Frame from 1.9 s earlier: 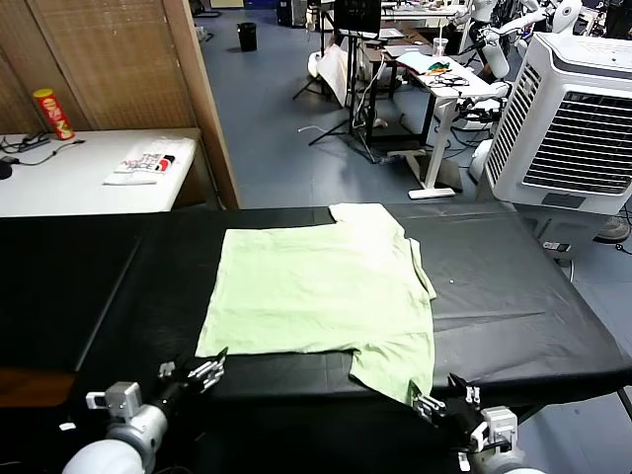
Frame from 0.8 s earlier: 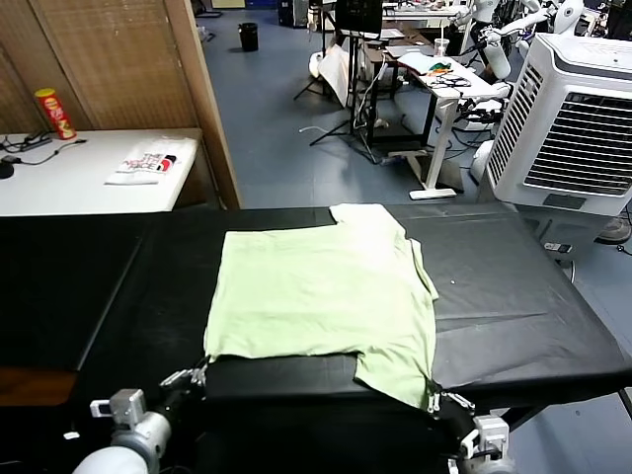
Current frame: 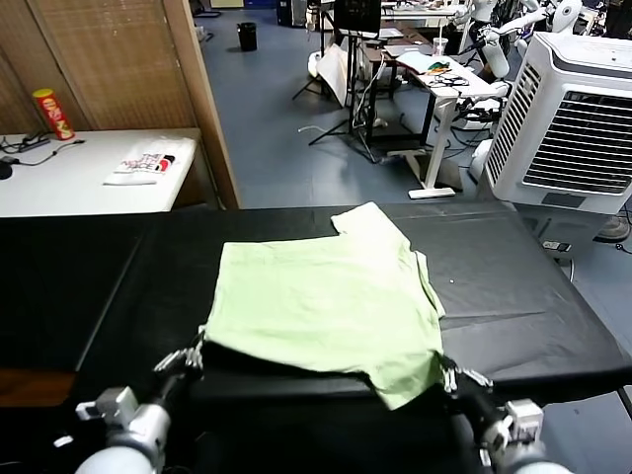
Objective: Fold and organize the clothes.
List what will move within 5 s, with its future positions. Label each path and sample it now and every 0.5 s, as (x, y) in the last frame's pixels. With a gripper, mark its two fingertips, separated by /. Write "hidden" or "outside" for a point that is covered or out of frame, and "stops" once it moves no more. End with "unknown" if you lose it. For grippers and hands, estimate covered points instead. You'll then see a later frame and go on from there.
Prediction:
light green polo shirt: (334, 301) (327, 280) (326, 278) (325, 275) (326, 276) (326, 277) (324, 286) (318, 308) (317, 321) stops
robot's left gripper: (205, 330)/(208, 330) (206, 296)/(209, 295) (203, 295)/(206, 294) (199, 291)/(214, 288) (188, 317)/(223, 311) (198, 324)/(219, 321) (201, 332)/(204, 332) (187, 359)/(190, 359) (168, 376)/(194, 377) (177, 309)/(216, 306) (202, 264)/(234, 262)
robot's right gripper: (438, 330)/(435, 330) (421, 289)/(418, 289) (414, 280)/(411, 281) (428, 284)/(409, 287) (439, 314)/(407, 321) (420, 323)/(417, 324) (430, 335)/(427, 336) (434, 363)/(431, 364) (449, 366)/(423, 373) (461, 266)/(423, 274) (422, 232)/(391, 235)

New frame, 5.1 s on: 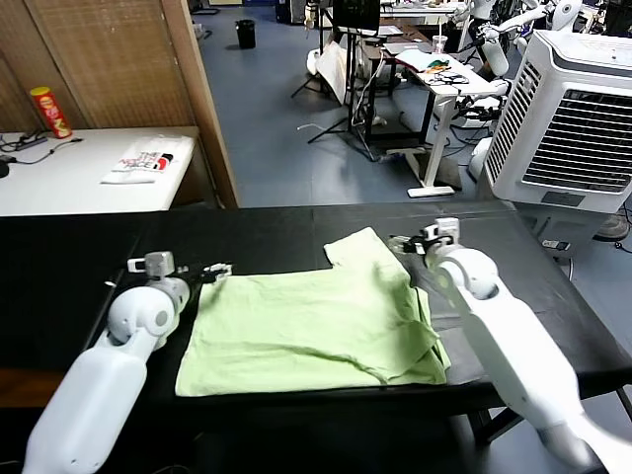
light green polo shirt: (317, 324) (317, 324) (317, 324) (317, 320) (313, 333) (310, 343) stops
robot's left gripper: (203, 267)/(235, 265) (202, 281)/(233, 279) (215, 282)/(222, 281) (213, 273)/(216, 273) (204, 281)/(207, 281) (190, 319)/(193, 320) (191, 336)/(195, 336) (180, 328)/(206, 329) (182, 313)/(217, 310) (188, 321)/(220, 317) (204, 312)/(207, 312)
robot's right gripper: (414, 234)/(383, 237) (394, 244)/(365, 247) (378, 247)/(372, 247) (384, 232)/(382, 232) (405, 267)/(402, 267) (407, 307)/(405, 307) (407, 316)/(404, 317) (429, 298)/(402, 306) (420, 275)/(387, 282) (408, 284)/(382, 289) (400, 286)/(397, 286)

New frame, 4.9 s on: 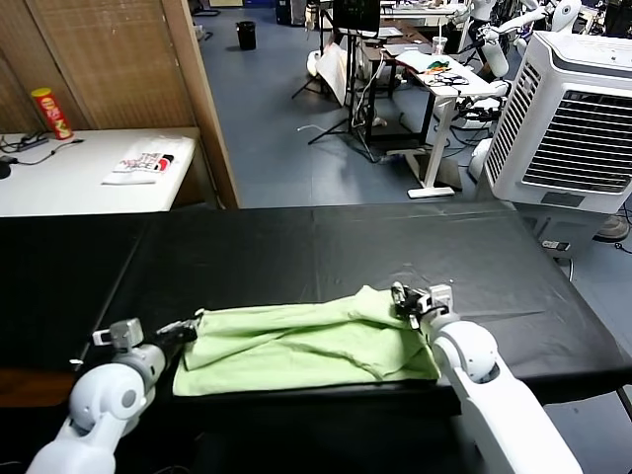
light green polo shirt: (309, 344) (308, 337) (307, 330) (307, 328) (296, 327) (242, 323) (213, 319) (247, 316) (261, 315) stops
robot's left gripper: (203, 317)/(207, 316) (201, 289)/(204, 289) (169, 284)/(203, 282) (175, 318)/(208, 316) (189, 320)/(208, 320) (175, 319)/(179, 319) (102, 307)/(107, 307) (216, 303)/(220, 302) (274, 294)/(278, 294) (289, 301)/(308, 300) (248, 274)/(286, 274)
robot's right gripper: (398, 287)/(393, 288) (402, 286)/(395, 287) (434, 281)/(400, 288) (439, 289)/(403, 296) (437, 295)/(401, 302) (434, 294)/(398, 301) (431, 295)/(394, 302) (445, 303)/(407, 309) (445, 311)/(407, 316) (432, 305)/(394, 311) (368, 281)/(334, 292)

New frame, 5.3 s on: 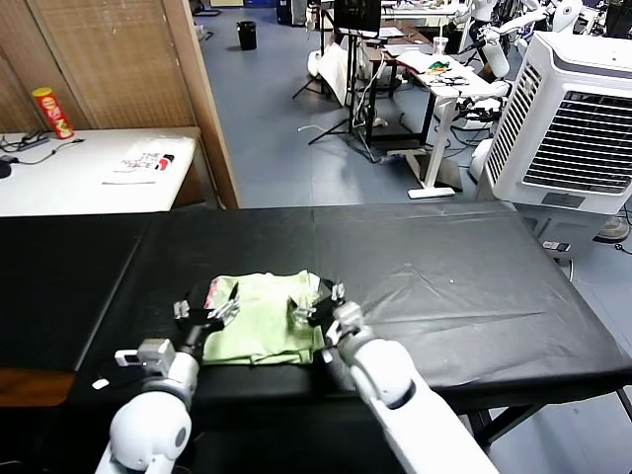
light green polo shirt: (262, 319) (261, 319) (261, 319) (261, 319) (254, 318) (208, 310) (124, 296) (124, 295) (174, 304) (223, 313) (233, 315)
robot's left gripper: (207, 285)/(247, 284) (196, 295)/(231, 290) (188, 304)/(216, 291) (196, 322)/(221, 306) (213, 313)/(215, 311) (175, 302)/(179, 301) (88, 274)/(93, 275) (111, 265)/(116, 266) (234, 281)/(238, 282) (250, 281)/(290, 291) (222, 294)/(264, 301)
robot's right gripper: (322, 280)/(290, 297) (321, 284)/(289, 299) (352, 267)/(316, 278) (354, 271)/(318, 283) (355, 276)/(319, 288) (367, 281)/(330, 293) (365, 286)/(329, 297) (364, 291)/(327, 303) (377, 296)/(340, 308) (353, 308)/(318, 318) (318, 301)/(286, 299)

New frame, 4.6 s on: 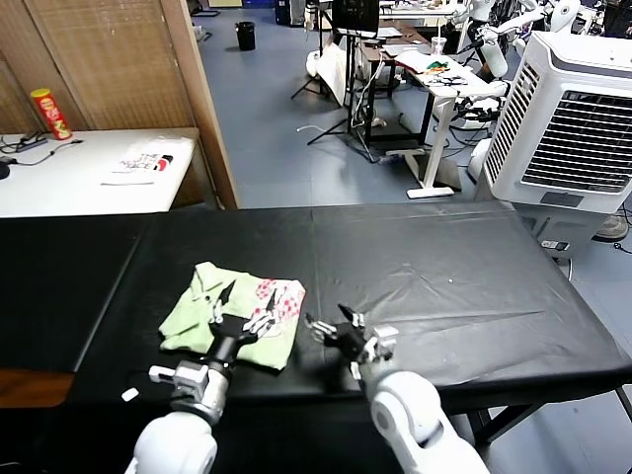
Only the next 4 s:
light green polo shirt: (233, 315) (233, 315) (233, 315) (233, 315) (234, 315) (251, 304) (263, 298) stops
robot's left gripper: (244, 282)/(285, 292) (217, 297)/(259, 304) (205, 305)/(248, 309) (202, 308)/(244, 311) (202, 312)/(244, 315) (202, 317)/(244, 319) (205, 321)/(246, 323) (199, 333)/(240, 334) (193, 359)/(236, 359)
robot's right gripper: (344, 308)/(309, 315) (313, 301)/(283, 298) (304, 286)/(301, 285) (316, 285)/(306, 284) (312, 301)/(284, 296) (300, 290)/(297, 289) (339, 258)/(320, 267) (409, 298)/(371, 306) (461, 360)/(417, 362)

